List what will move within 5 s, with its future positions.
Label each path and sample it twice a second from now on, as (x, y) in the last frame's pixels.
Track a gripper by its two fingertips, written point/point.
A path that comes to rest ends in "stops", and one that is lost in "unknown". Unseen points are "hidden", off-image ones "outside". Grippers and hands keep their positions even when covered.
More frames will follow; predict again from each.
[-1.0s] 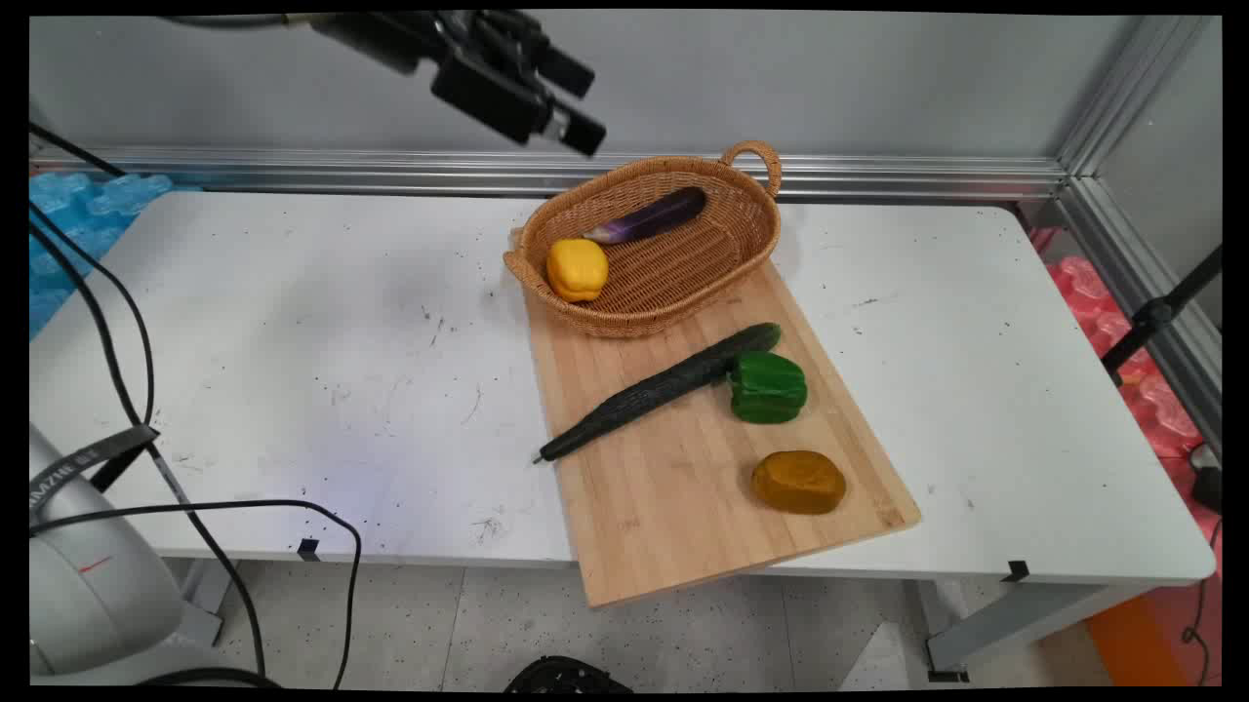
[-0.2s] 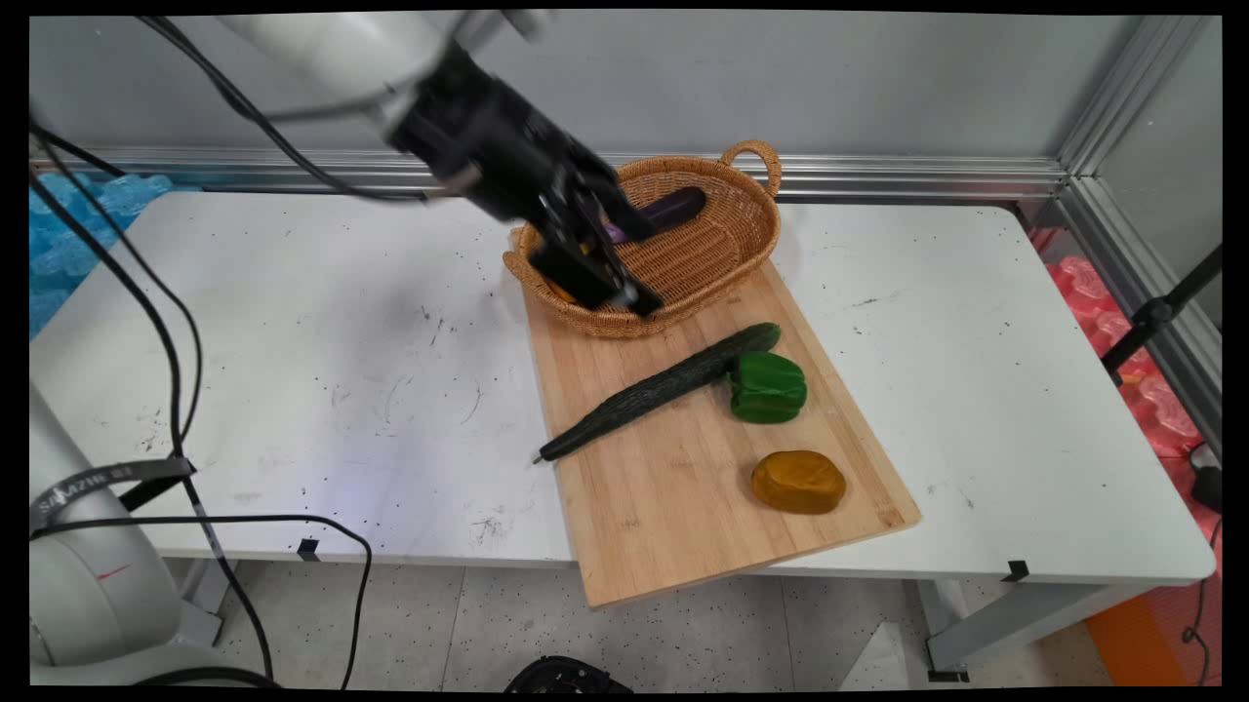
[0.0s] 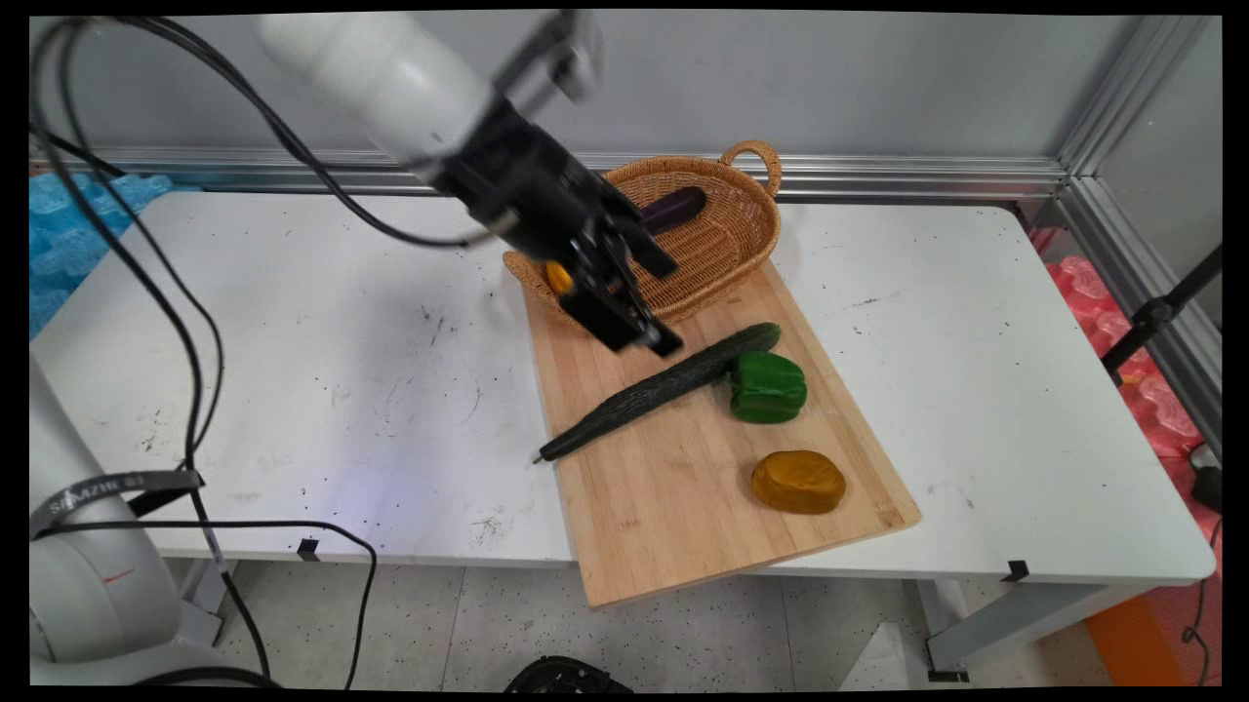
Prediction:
brown potato: (798, 482) (798, 482) (798, 482) (799, 482) (800, 483) (799, 465) (785, 399) (743, 297) (700, 212) (689, 177) (701, 198)
black robot gripper: (675, 349)/(669, 269) (724, 425)/(720, 343) (763, 474)/(760, 393) (789, 502)/(787, 426) (802, 506)/(797, 448) (801, 487)/(795, 433) (785, 419)/(780, 370) (744, 314)/(740, 270) (709, 226)/(705, 187) (701, 190)/(698, 155) (713, 209)/(711, 177)

